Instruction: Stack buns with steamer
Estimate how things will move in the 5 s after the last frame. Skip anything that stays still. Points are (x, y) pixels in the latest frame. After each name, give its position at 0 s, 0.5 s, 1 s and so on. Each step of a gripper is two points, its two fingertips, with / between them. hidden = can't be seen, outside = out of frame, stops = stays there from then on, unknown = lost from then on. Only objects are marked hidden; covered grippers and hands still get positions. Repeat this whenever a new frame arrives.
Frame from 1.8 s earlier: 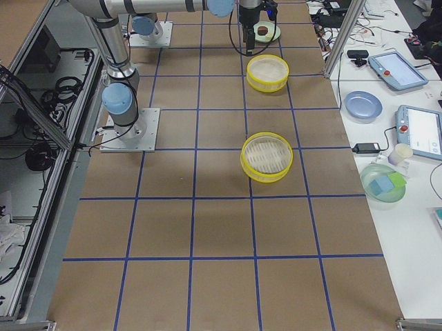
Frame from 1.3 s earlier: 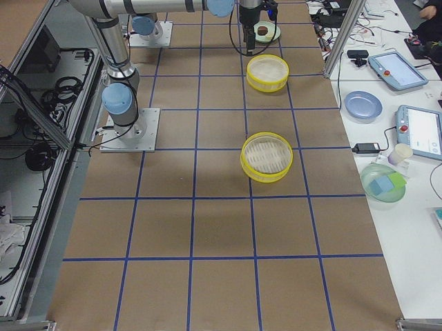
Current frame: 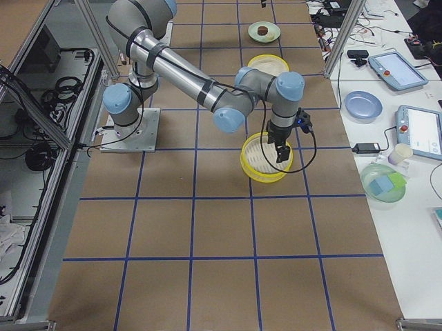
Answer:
yellow steamer basket with slatted bottom: (267, 157) (267, 157) (267, 157) (267, 156) (267, 152) (267, 139) (267, 125) (267, 109) (267, 93) (268, 79) (269, 71)
left gripper: (280, 163)/(280, 154) (278, 174)/(278, 166) (276, 185)/(276, 177) (276, 182)/(276, 177) (276, 176)/(276, 172) (275, 161)/(275, 157) (274, 145)/(274, 141) (272, 127)/(272, 124) (269, 109)/(270, 106) (267, 94)/(268, 90) (266, 86)/(267, 83)
right gripper: (264, 7)/(263, 2) (268, 22)/(267, 17) (272, 37)/(271, 31) (273, 35)/(272, 30) (275, 34)/(274, 30) (279, 36)/(277, 32) (280, 40)/(278, 36) (276, 47)/(275, 43) (272, 55)/(271, 50) (269, 58)/(268, 53) (267, 45)/(266, 40)

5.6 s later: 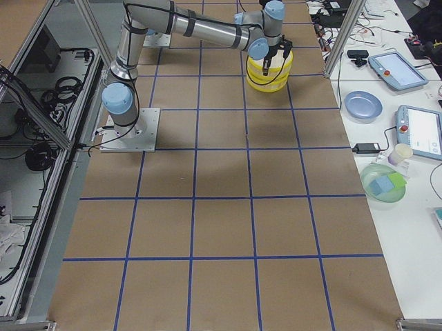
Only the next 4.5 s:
left gripper: (265, 75)/(266, 72) (265, 77)/(266, 74) (265, 78)/(265, 75) (264, 79)/(265, 76) (263, 80)/(264, 75) (262, 78)/(264, 72) (262, 73)/(263, 68) (260, 67)/(260, 60) (248, 52)/(248, 46) (247, 52)/(247, 46)
right gripper: (264, 29)/(264, 23) (266, 30)/(265, 26) (268, 32)/(267, 28) (267, 39)/(266, 35) (266, 49)/(265, 45) outside outside outside outside outside

